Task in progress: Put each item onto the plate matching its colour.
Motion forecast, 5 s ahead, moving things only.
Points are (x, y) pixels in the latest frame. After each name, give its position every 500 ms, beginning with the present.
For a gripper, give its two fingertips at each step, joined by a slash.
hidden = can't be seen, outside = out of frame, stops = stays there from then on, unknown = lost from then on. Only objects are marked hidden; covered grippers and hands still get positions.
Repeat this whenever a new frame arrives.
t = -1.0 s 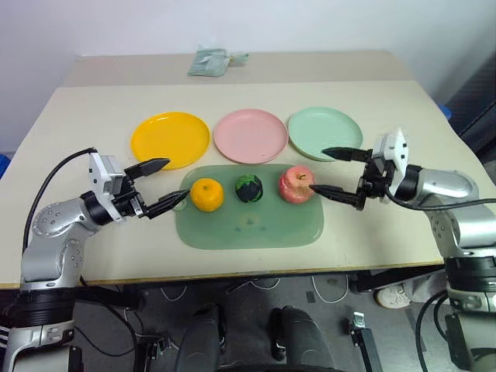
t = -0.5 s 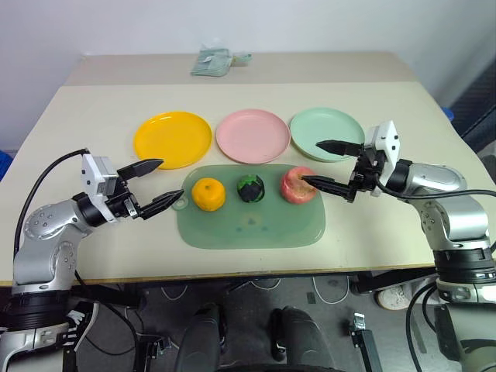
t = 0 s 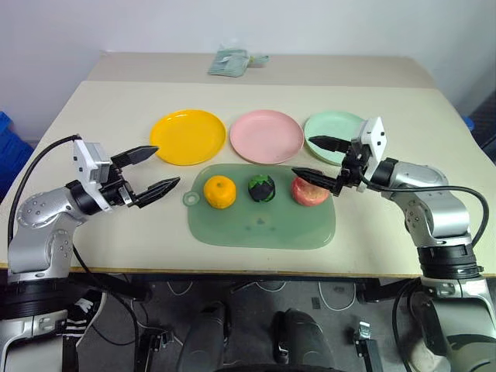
orange: (220, 191) (220, 191) (225, 191) (223, 183) (197, 151) (172, 120) (174, 134) stops
left gripper: (160, 147)/(181, 178) (180, 150)/(197, 179) (208, 167)/(221, 196) (218, 174)/(229, 195) (193, 146)/(207, 159) (167, 119)/(186, 123) (160, 105)/(188, 120) (178, 152)/(190, 185) (179, 162)/(191, 198) stops
right gripper: (308, 139)/(291, 169) (303, 158)/(288, 192) (302, 158)/(287, 193) (301, 153)/(286, 189) (296, 137)/(277, 171) (291, 122)/(267, 152) (289, 129)/(267, 160) (267, 139)/(250, 175) (254, 159)/(241, 195) (255, 164)/(242, 191) (254, 171)/(241, 191)

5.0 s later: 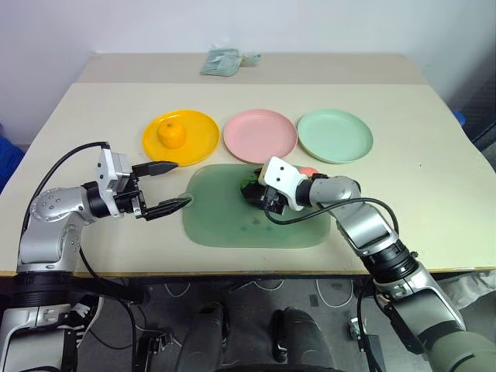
dark mangosteen with green top: (254, 190) (257, 184) (255, 186) (284, 95) (319, 130) stops
pink apple: (306, 185) (308, 184) (310, 184) (310, 185) (303, 183) (306, 184) (304, 184) (308, 183) (305, 183) (264, 124) (271, 136)
left gripper: (178, 164)/(192, 199) (179, 160)/(193, 195) (180, 160)/(194, 195) (181, 143)/(200, 174) (181, 144)/(200, 174) (190, 164)/(201, 197) (191, 172)/(201, 207) (189, 168)/(201, 202) (188, 165)/(200, 198) (160, 143)/(188, 164) (167, 147)/(194, 172)
right gripper: (254, 171)/(241, 191) (260, 167)/(247, 189) (257, 174)/(249, 194) (291, 90)/(274, 105) (317, 121)/(303, 135) (315, 131)/(291, 152) (310, 160)/(294, 185) (308, 161)/(294, 186) (306, 164)/(291, 188) (268, 111)/(249, 125) (274, 98)/(250, 116)

